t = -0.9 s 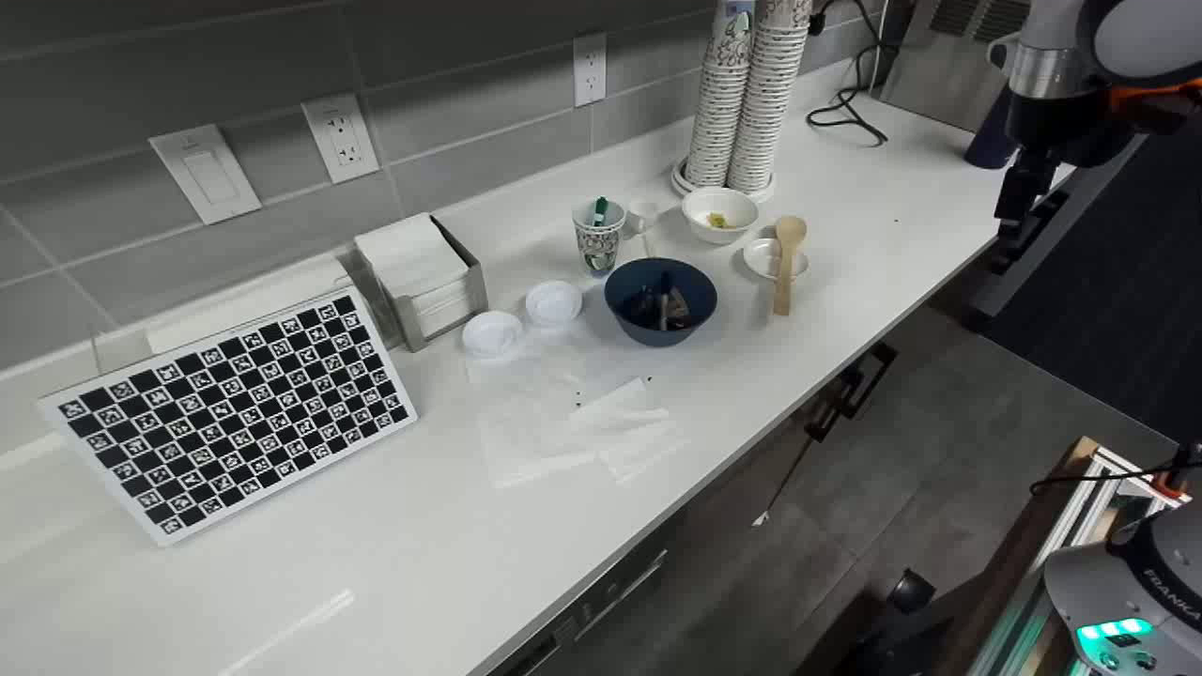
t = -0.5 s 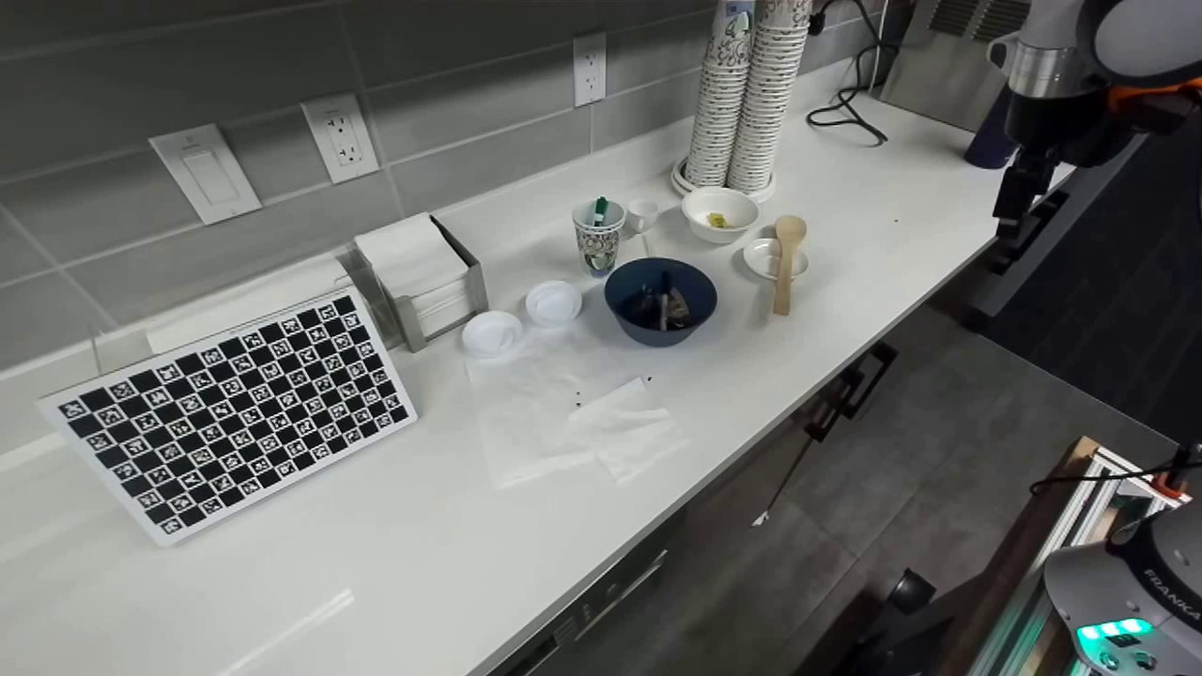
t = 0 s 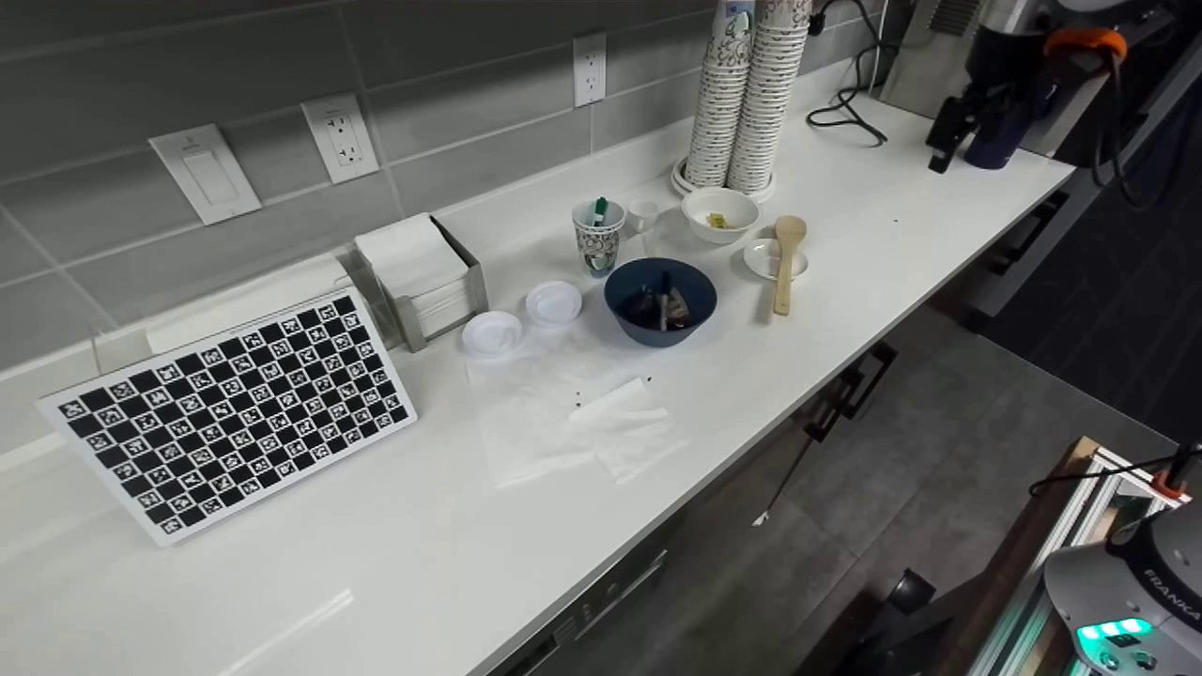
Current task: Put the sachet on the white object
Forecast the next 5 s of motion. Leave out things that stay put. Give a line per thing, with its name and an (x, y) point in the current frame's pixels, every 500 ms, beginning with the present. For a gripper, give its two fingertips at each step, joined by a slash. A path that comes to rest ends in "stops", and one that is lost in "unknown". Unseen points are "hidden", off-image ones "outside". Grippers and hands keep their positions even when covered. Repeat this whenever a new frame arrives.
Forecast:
gripper: (982, 139)/(938, 167) (898, 124)/(852, 138) (893, 131)/(848, 144) (820, 208)/(778, 208) (755, 209)/(714, 209) (749, 203)/(709, 204) (752, 180)/(712, 189) (752, 192)/(713, 203) (749, 209)/(709, 218) (733, 217)/(697, 224) (735, 223)/(707, 227)

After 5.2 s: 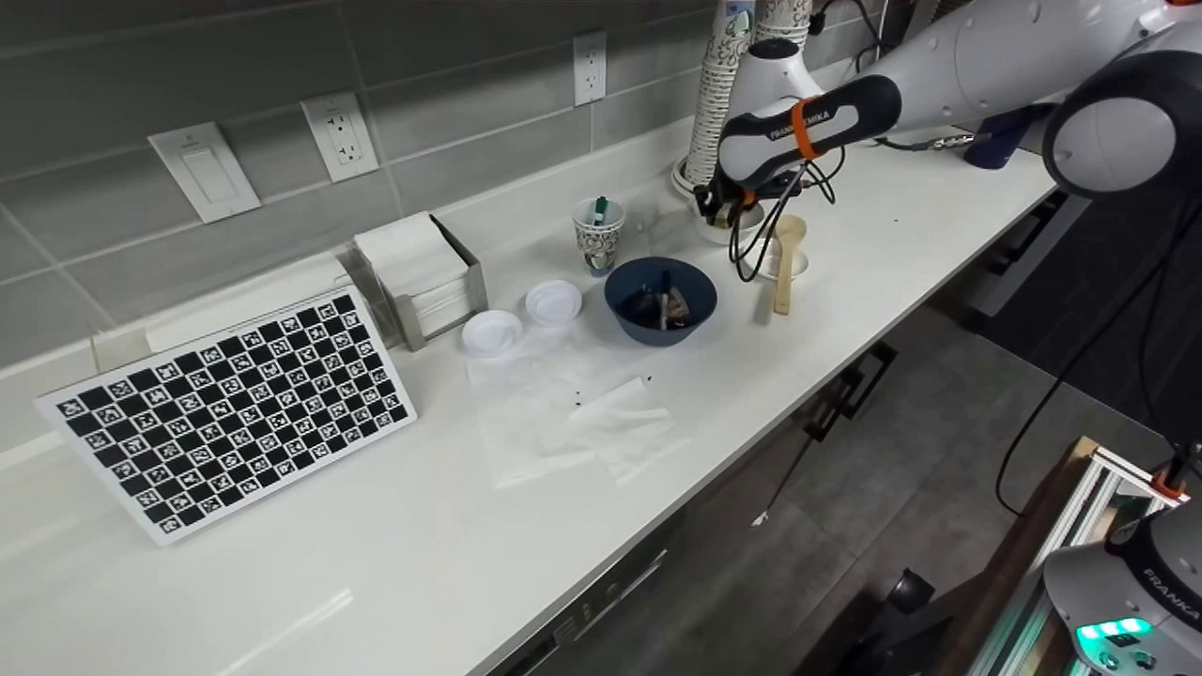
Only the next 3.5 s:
yellow sachet: (717, 222) (717, 212) (761, 171) (814, 197) (798, 217) (782, 238) (770, 253) (770, 253)
gripper: (729, 224)/(711, 227) (715, 217)/(714, 217) (767, 166)/(766, 166) (815, 204)/(814, 204) (769, 225)/(768, 225) (774, 236)/(769, 235) (795, 231)/(765, 223) (876, 175)/(836, 164)

